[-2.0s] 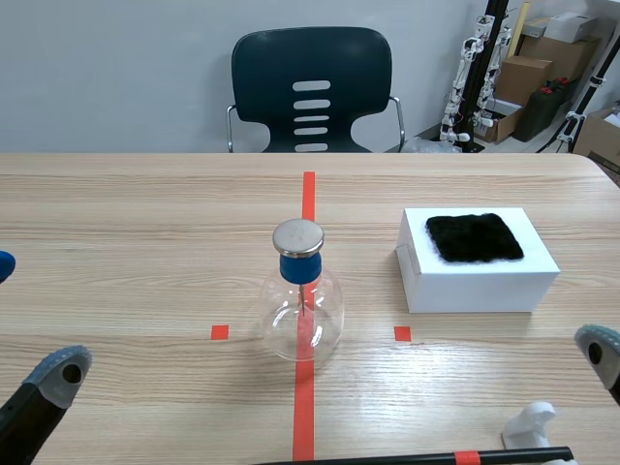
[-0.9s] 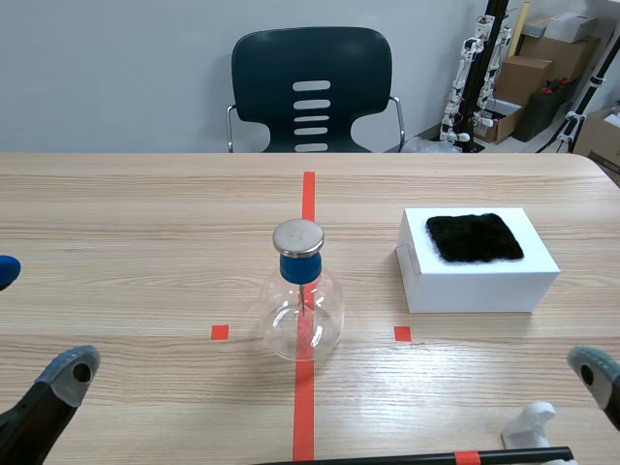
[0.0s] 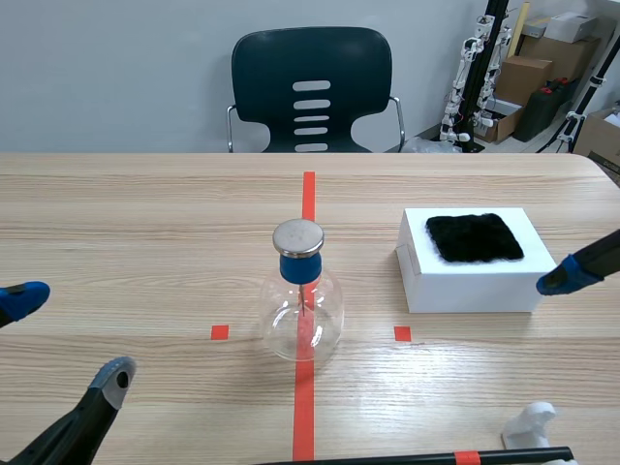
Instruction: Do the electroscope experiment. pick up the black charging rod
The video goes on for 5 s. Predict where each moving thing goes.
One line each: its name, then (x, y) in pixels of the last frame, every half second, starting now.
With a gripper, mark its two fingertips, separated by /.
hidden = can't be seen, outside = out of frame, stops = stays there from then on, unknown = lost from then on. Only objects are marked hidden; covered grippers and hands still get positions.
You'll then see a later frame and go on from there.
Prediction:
robot's left gripper: (52, 297)/(126, 361) (103, 313)/(170, 372) (110, 322)/(175, 379) (129, 335)/(193, 401) (139, 336)/(201, 406) (128, 342)/(192, 413) (142, 351)/(206, 427) (146, 355)/(208, 430) (143, 353)/(207, 427) stops
robot's right gripper: outside/(540, 320) outside/(500, 337) outside/(474, 363) outside/(454, 422) outside/(447, 448) outside/(459, 448) outside/(449, 443) outside/(447, 440) outside/(451, 456) outside outside

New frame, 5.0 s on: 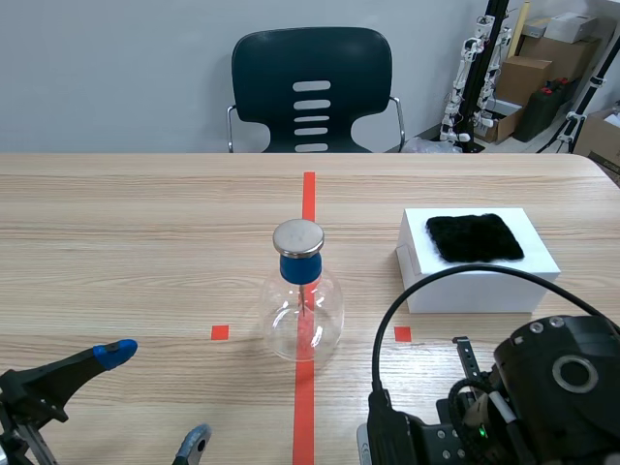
black charging rod with red tape: hidden hidden (422, 463) (458, 444) (510, 363) (523, 298) (513, 298) (510, 325) (507, 325) (504, 318) (507, 312)
robot's right gripper: outside outside outside outside/(518, 463) (581, 396)/(578, 380) (607, 310)/(608, 293) (598, 279)/(601, 263) (596, 325)/(599, 309) (604, 305)/(609, 288) outside outside

